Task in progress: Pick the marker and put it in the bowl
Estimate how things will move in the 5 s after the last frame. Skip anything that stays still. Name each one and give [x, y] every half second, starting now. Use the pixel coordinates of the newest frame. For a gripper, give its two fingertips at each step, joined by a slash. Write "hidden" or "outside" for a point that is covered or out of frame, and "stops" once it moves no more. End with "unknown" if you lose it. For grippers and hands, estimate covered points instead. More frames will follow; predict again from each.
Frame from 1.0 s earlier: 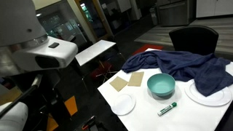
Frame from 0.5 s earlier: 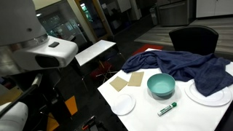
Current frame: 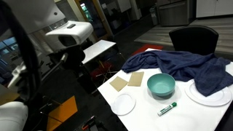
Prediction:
teal bowl: [161, 85] [161, 85] [161, 85] [161, 85] [161, 85] [161, 85] [161, 85] hidden [159, 82] [158, 81] hidden
gripper: [98, 93]/[90, 80] [126, 88]/[119, 75] [147, 101]/[139, 86] [161, 108]/[151, 93] [168, 115]/[157, 100] [168, 116]/[158, 102] [171, 114]/[160, 101] [175, 114]/[164, 102] [176, 112]/[166, 102] [173, 109]/[169, 104] [177, 112]/[174, 109]

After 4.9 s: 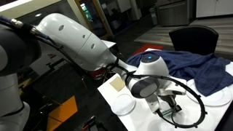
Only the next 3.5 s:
green and white marker: [170, 111] [169, 107] [159, 91] [152, 77] [153, 77] [157, 82] stops
gripper: [176, 111]/[173, 108] [176, 108]/[173, 105] [165, 91]/[163, 88] [158, 76]/[157, 74] [159, 74]/[158, 72] [161, 78]/[160, 74] [162, 79]/[160, 70] [160, 79]/[157, 69]

